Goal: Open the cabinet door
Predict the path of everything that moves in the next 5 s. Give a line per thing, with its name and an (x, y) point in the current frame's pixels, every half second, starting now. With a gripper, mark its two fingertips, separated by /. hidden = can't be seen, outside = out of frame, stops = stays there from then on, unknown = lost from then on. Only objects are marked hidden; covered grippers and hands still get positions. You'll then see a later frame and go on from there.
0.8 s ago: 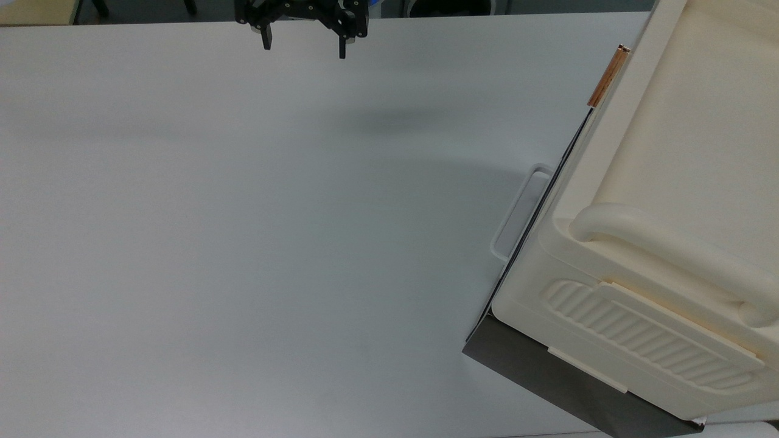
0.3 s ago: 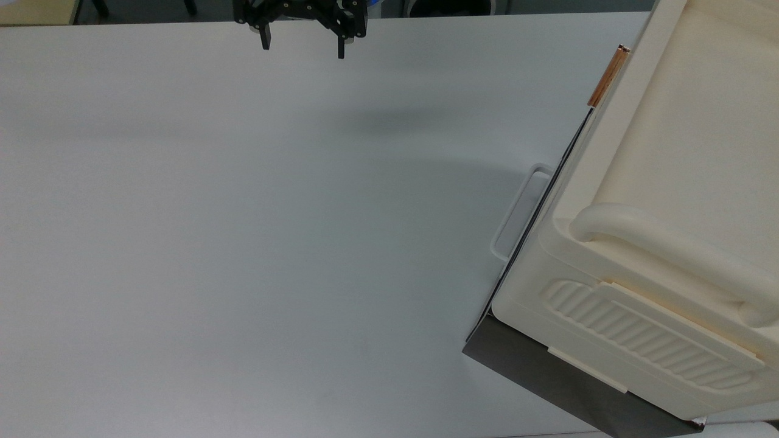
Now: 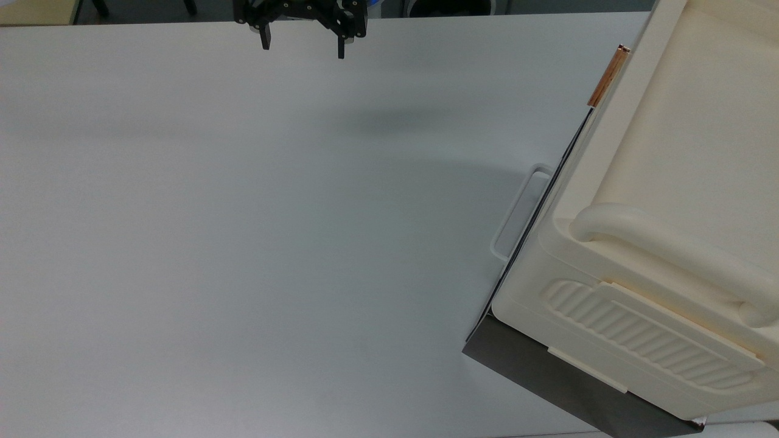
gripper: (271, 45)/(339, 53) (272, 45)/(340, 53) (318, 42)/(388, 45) (417, 49)/(487, 36) (482, 49)/(544, 21) (528, 65)/(577, 29) (562, 78)/(599, 38) (582, 77)/(608, 43) (600, 78)/(620, 52) (608, 71)/(614, 64) (597, 67)/(602, 60)

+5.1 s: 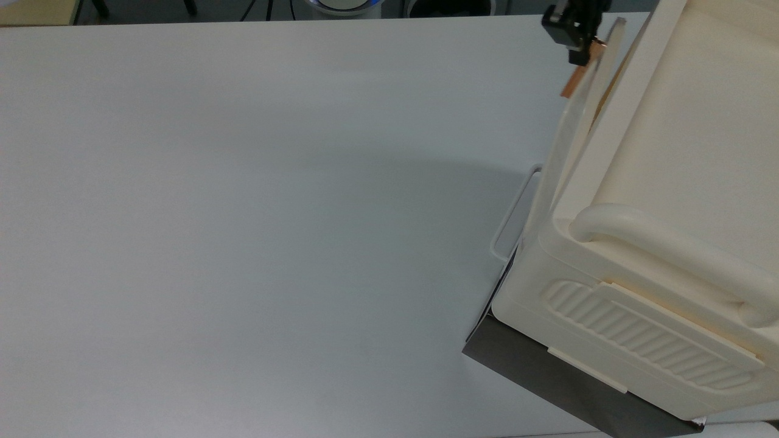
cream cabinet door with copper handle: (566, 144) (526, 139) (508, 142) (495, 145) (489, 148) (428, 208) (414, 210) (411, 219) (420, 194) stops
gripper: (581, 62)/(587, 55) (444, 62)/(485, 29) (434, 8)/outside outside (497, 19)/outside (366, 74)/(430, 42) (349, 110)/(415, 82) (362, 140)/(426, 111) (322, 130)/(391, 118) (287, 96)/(358, 94) (256, 51)/(325, 55)

